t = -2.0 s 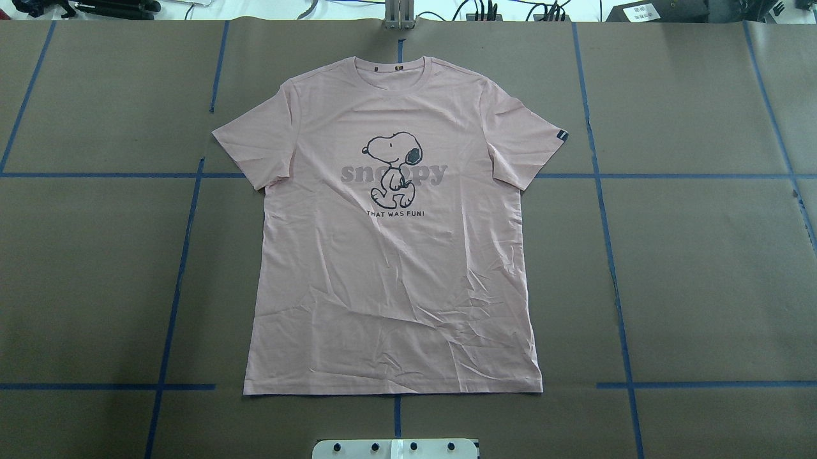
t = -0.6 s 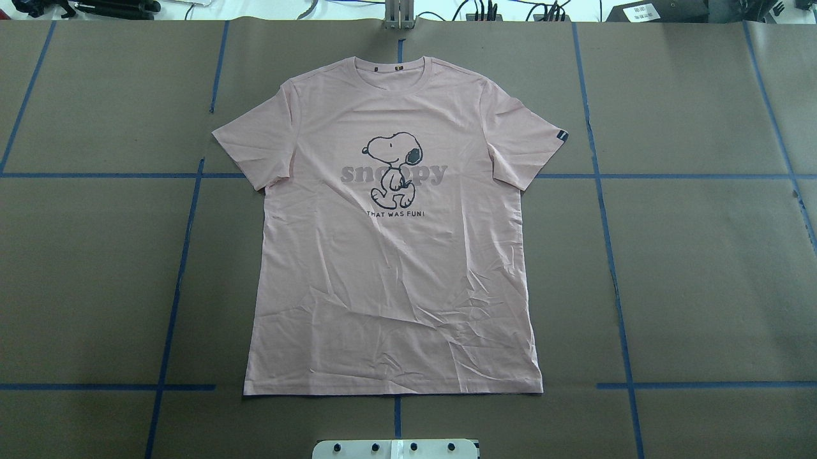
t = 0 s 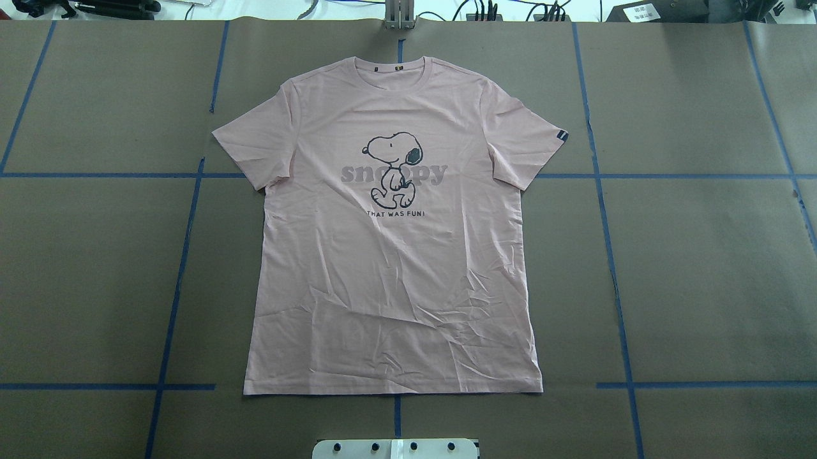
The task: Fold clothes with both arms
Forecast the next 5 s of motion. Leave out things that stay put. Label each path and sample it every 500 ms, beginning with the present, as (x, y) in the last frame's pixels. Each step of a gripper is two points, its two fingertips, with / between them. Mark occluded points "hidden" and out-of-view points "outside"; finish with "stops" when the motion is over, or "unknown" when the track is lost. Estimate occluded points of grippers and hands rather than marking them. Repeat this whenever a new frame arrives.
robot's left gripper: outside/(24, 12) (106, 21)/(147, 37) (137, 36)/(180, 51) (141, 43)/(183, 57) (146, 49)/(187, 63) stops
robot's right gripper: outside (722, 50)/(771, 53) (596, 82)/(640, 88) (549, 108)/(583, 114) (550, 121)/(576, 125) (550, 125)/(573, 128) (549, 132)/(572, 134) (552, 134)/(567, 136) (547, 120)/(548, 120) (498, 112)/(499, 113) (474, 111)/(475, 111)

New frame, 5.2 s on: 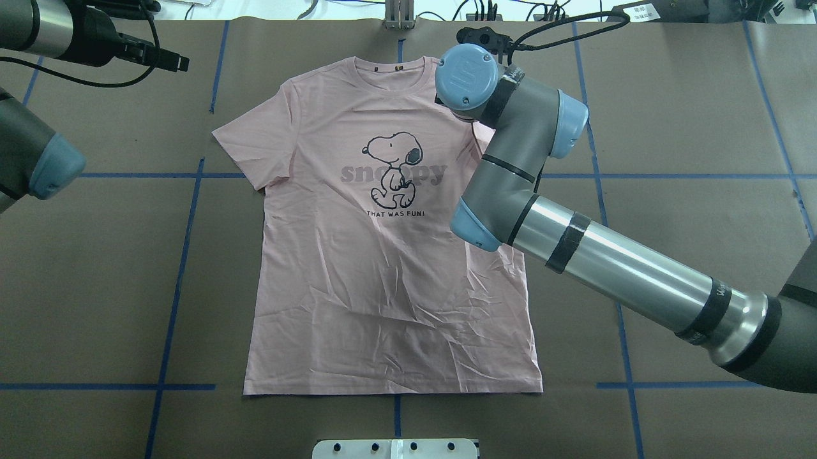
robot's left gripper: (148, 52)/(189, 67) (168, 75)/(210, 88) (188, 101)/(217, 104) (203, 119)/(224, 120) (207, 120)/(227, 121) (212, 125)/(232, 126) (218, 131)/(233, 132) (220, 132)/(229, 133) (226, 131)/(227, 131) (252, 113)/(253, 113) (294, 96)/(294, 96)
robot's right gripper: (466, 107)/(475, 109) (451, 83)/(494, 89) (528, 74)/(576, 73) (546, 76)/(594, 74) stops

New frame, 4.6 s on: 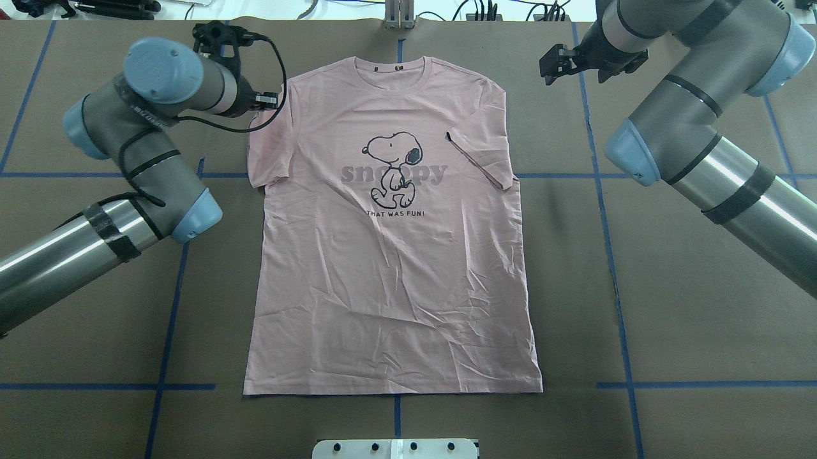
robot's left gripper: (266, 104)/(267, 104) (303, 97)/(304, 97) (324, 113)/(325, 113) (322, 115)/(337, 115) (294, 128)/(338, 135) (270, 158)/(317, 168) (264, 235)/(310, 243) (254, 320)/(292, 324) (242, 353)/(275, 357) (247, 372)/(275, 375) (246, 379)/(273, 381)
robot's right gripper: (548, 81)/(596, 79) (548, 82)/(596, 80) (548, 83)/(596, 81) (547, 84)/(595, 81) (529, 95)/(577, 99) (493, 179)/(542, 191) (511, 298)/(559, 311) (504, 344)/(548, 357) stops

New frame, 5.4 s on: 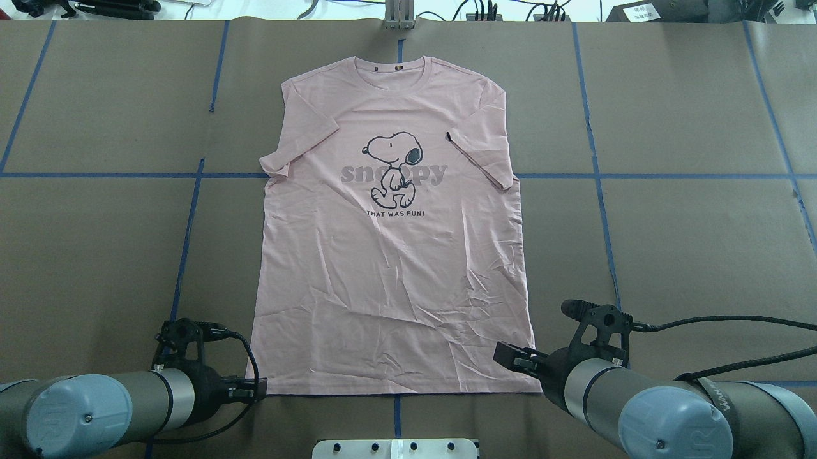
pink Snoopy T-shirt: (393, 231) (393, 231) (393, 231) (393, 231) (393, 231) (393, 231) (393, 231) (393, 231) (395, 235) (397, 241) (400, 292)
robot's left gripper: (238, 381)/(266, 383) (241, 385)/(264, 388) (251, 387)/(257, 388) (253, 387)/(255, 387) (256, 387)/(257, 387) (259, 387)/(260, 387) (260, 387)/(261, 387) (260, 388)/(261, 388) (261, 389)/(262, 390) (264, 401)/(265, 401) (251, 435)/(252, 435)
robot's right gripper: (502, 348)/(547, 360) (502, 348)/(548, 361) (502, 348)/(548, 360) (503, 348)/(549, 361) (511, 359)/(551, 371) (515, 380)/(549, 390) (519, 385)/(549, 393) (524, 385)/(540, 389) (530, 384)/(531, 384) (536, 386)/(536, 386) (576, 408)/(577, 408)

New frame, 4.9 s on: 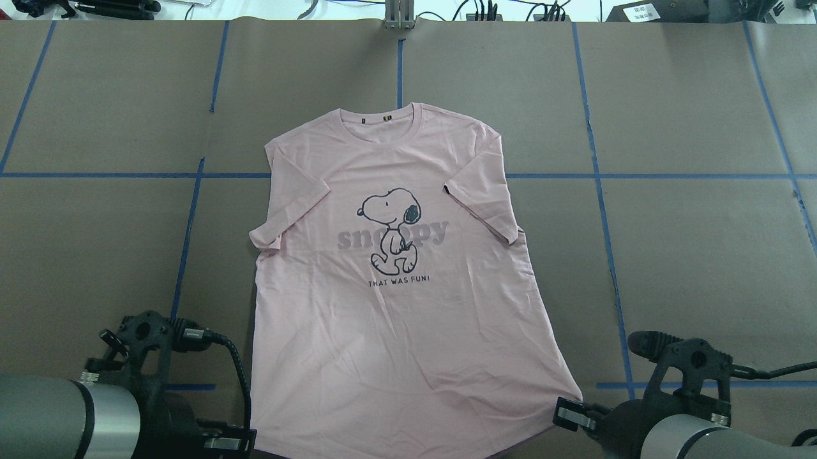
pink Snoopy T-shirt: (400, 291) (402, 303) (400, 276) (397, 243) (395, 219) (392, 214) stops
robot's left gripper: (251, 434)/(253, 434) (261, 398)/(262, 398) (260, 285)/(261, 285) (245, 188)/(246, 189) (256, 146)/(257, 146) (262, 134)/(263, 134) (254, 136)/(263, 138) (219, 140)/(257, 152) (216, 203)/(261, 212) (251, 274)/(281, 275) (257, 278)/(283, 280)
robot's right gripper: (571, 406)/(572, 406) (568, 378)/(569, 378) (553, 263)/(553, 263) (539, 175)/(540, 176) (518, 130)/(518, 130) (510, 121)/(510, 121) (502, 122)/(508, 123) (481, 115)/(516, 122) (501, 118)/(549, 124) stops

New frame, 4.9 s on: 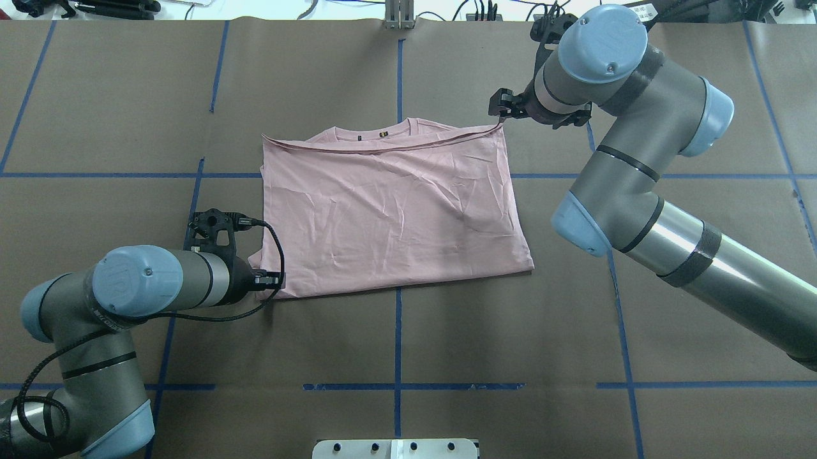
pink Snoopy T-shirt: (389, 209) (389, 209) (389, 208) (374, 197) (351, 181) (320, 145) (313, 143) stops
robot's left gripper: (256, 278)/(283, 280) (265, 279)/(275, 280) (265, 275)/(266, 276) (230, 206)/(231, 206) (224, 115)/(224, 115) (211, 53)/(212, 53) (189, 54)/(220, 67) (198, 59)/(238, 76) (214, 72)/(253, 88) (212, 77)/(251, 92) (210, 79)/(249, 95)
robot's right gripper: (503, 118)/(551, 124) (503, 118)/(552, 124) (503, 118)/(552, 124) (504, 119)/(552, 125) (505, 121)/(553, 127) (505, 121)/(554, 127) (487, 126)/(534, 137) (429, 154)/(465, 173) (406, 176)/(431, 190) (404, 191)/(431, 205) (400, 189)/(427, 203)

